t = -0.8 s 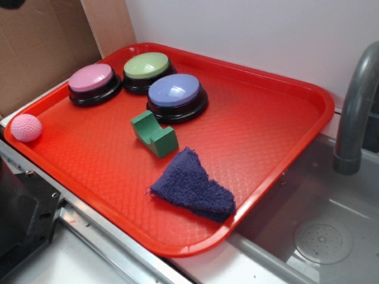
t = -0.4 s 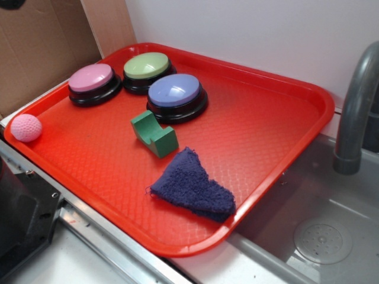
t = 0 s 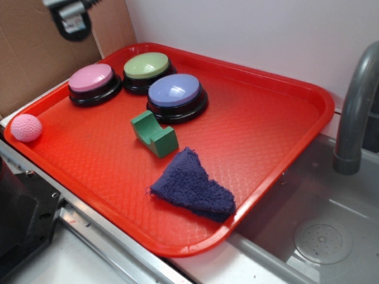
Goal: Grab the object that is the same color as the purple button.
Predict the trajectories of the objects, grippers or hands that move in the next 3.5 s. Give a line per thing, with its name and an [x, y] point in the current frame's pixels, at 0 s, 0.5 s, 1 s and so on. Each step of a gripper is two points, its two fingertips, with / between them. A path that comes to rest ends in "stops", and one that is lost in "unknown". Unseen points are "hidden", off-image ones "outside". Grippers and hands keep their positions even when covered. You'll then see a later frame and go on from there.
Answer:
dark purple cloth: [192, 188] [192, 188] [192, 188] [200, 188] [202, 185] [183, 169] [158, 129] [90, 72]
green arch block: [155, 134] [155, 134] [155, 134] [155, 134] [155, 133] [152, 132] [142, 131] [142, 131]
robot's right gripper: [71, 13]/[85, 35] [178, 46]/[165, 83] [217, 138]/[175, 172] [229, 189]/[177, 211] [229, 192]/[191, 211] [206, 180]/[182, 196] [177, 128]/[163, 145] [93, 76]/[92, 91]

